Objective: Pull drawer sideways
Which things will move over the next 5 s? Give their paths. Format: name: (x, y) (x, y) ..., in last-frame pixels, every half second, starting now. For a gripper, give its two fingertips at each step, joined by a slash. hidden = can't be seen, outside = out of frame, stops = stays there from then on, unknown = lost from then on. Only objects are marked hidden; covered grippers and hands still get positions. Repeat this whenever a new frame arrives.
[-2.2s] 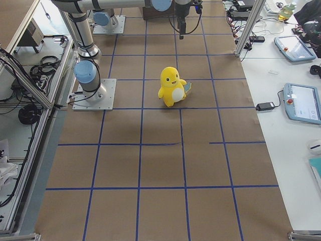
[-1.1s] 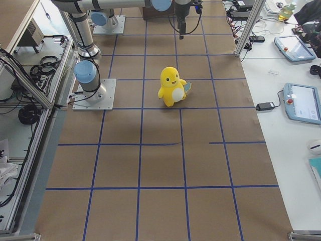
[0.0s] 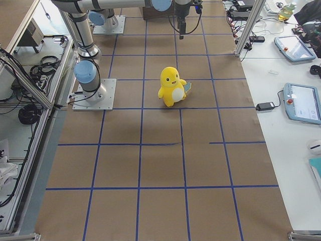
robot's left gripper: outside outside outside outside outside/(166, 3) outside/(167, 6) outside/(166, 7) outside/(165, 7) outside/(165, 4) stops

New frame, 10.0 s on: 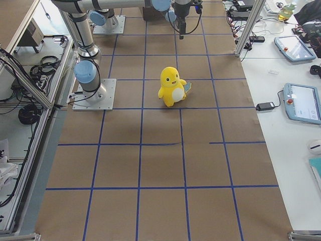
robot's left gripper: (166, 1)/(166, 3) (167, 2)/(167, 5) (167, 3)/(166, 6) (167, 3)/(167, 6) (168, 4)/(167, 6) (168, 3)/(167, 7) (168, 1)/(167, 11) (169, 4)/(167, 14) outside/(166, 8) outside outside

